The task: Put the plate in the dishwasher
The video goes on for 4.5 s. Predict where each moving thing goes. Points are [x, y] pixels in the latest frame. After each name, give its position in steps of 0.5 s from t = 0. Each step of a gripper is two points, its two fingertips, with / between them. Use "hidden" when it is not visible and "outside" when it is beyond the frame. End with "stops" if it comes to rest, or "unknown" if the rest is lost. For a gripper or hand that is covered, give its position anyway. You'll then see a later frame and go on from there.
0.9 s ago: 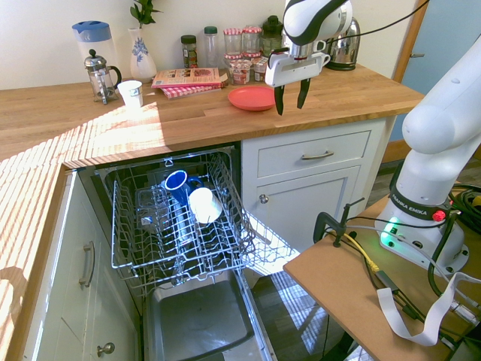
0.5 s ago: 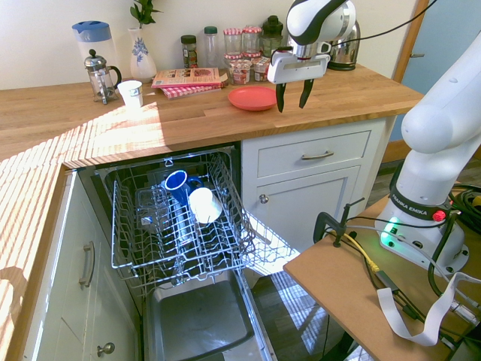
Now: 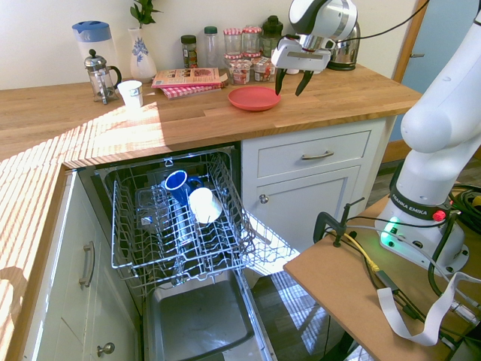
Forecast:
red plate: [254, 98] [254, 98] [250, 98] [247, 99] [247, 102] [235, 75] [200, 57] [184, 98] [175, 158] [166, 217]
gripper: [296, 92]/[278, 91] [281, 94]/[265, 89] [278, 96]/[264, 92] [275, 98]/[266, 95] [270, 99]/[269, 98] [263, 67]/[263, 67] [210, 25]/[210, 25] [185, 87]/[185, 87] [163, 161]/[163, 161] [149, 197]/[149, 197]

